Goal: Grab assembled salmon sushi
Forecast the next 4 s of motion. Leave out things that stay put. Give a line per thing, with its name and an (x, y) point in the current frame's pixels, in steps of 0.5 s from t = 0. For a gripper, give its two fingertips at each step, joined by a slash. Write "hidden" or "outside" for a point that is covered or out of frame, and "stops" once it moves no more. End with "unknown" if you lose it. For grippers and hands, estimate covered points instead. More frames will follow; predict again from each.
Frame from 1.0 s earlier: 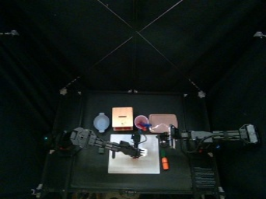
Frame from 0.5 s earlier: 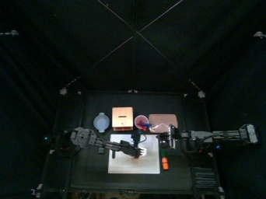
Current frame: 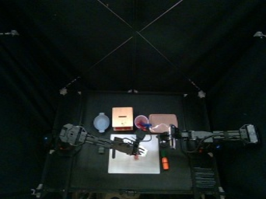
robot's left gripper: (134, 147)/(143, 151) (138, 140)/(143, 149) (131, 136)/(132, 146) (128, 134)/(127, 144) (129, 132)/(128, 142) (132, 128)/(137, 136) (135, 143)/(143, 147) (133, 149)/(142, 151) (134, 151)/(142, 153)
robot's right gripper: (157, 137)/(157, 137) (157, 136)/(157, 136) (157, 133)/(157, 133) (157, 128)/(157, 128) stops

